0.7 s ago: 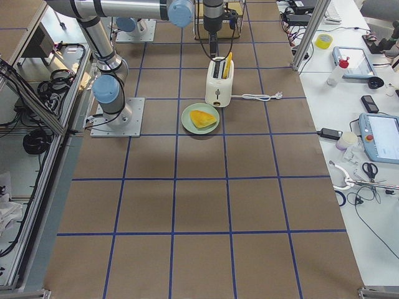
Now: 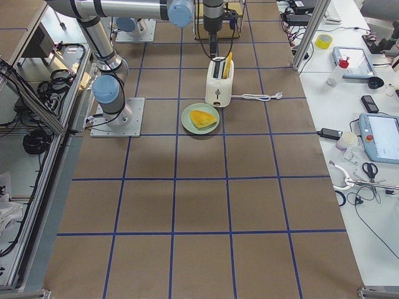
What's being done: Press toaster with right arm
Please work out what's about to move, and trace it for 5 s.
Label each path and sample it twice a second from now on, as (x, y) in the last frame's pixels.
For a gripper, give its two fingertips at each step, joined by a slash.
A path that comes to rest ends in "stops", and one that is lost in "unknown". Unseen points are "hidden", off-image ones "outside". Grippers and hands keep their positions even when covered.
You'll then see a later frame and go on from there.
black robot gripper: (213, 57)/(213, 55) (214, 58)/(214, 57) (214, 60)/(214, 59) (215, 63)/(215, 62) (216, 74)/(216, 72) (216, 81)/(217, 79) (215, 87)/(216, 86) (215, 93)/(216, 92) (216, 93)/(217, 92) stops

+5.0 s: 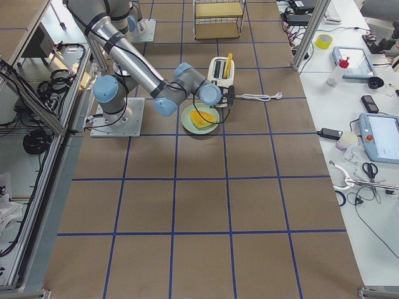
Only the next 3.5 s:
black robot gripper: (217, 95)/(218, 95) (218, 97)/(219, 97) (218, 100)/(219, 99) (216, 101)/(218, 100) (214, 102)/(216, 101) (213, 102)/(215, 100) (215, 89)/(216, 88) (217, 78)/(218, 77)

